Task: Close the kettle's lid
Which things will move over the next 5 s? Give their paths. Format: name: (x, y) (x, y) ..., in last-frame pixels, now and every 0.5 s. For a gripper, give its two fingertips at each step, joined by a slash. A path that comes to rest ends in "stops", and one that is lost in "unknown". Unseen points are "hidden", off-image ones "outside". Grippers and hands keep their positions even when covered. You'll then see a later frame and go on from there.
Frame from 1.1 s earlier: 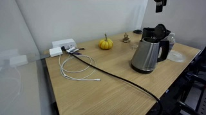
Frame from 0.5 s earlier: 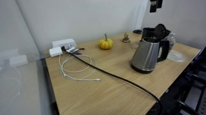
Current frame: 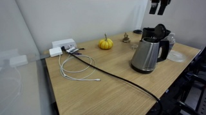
black kettle lid: (160, 32) (160, 32) (160, 32) (160, 32) (159, 32) (156, 34) (153, 37) (151, 39) stops
gripper: (159, 15)/(152, 14) (165, 17)/(161, 16) (165, 22)/(165, 21) (165, 24)/(165, 24) (162, 28)/(162, 28) (154, 27)/(154, 27) (148, 33)/(148, 33) (148, 38)/(148, 38) (148, 39)/(148, 39) (149, 37)/(148, 37) (148, 26)/(148, 26)

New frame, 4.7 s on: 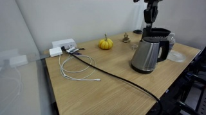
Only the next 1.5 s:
gripper: (148, 31)/(148, 31) (148, 23)/(148, 23) (149, 17)/(148, 19) (150, 17)/(148, 19)

